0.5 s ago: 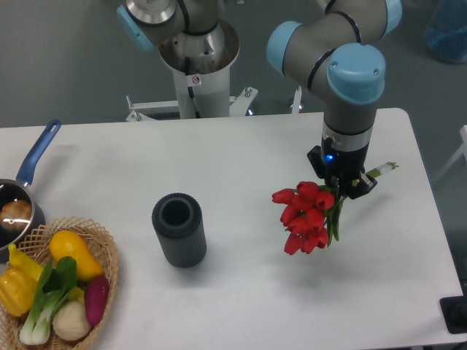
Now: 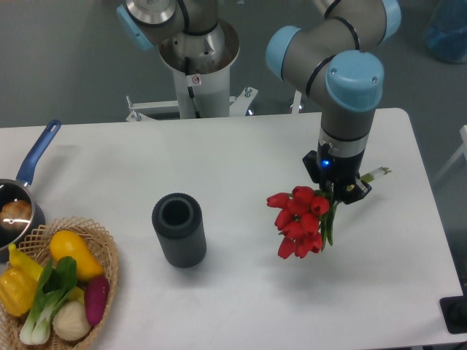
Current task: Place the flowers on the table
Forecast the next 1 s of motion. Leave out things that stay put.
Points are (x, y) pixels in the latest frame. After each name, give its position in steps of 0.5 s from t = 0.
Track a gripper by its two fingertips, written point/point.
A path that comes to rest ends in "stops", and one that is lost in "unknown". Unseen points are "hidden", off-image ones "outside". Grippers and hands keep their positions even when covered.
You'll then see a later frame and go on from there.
red tulip bouquet: (311, 216) (296, 235) (274, 241)
black robot gripper: (328, 196)/(337, 203) (312, 213)/(322, 219) (293, 210)/(323, 230)

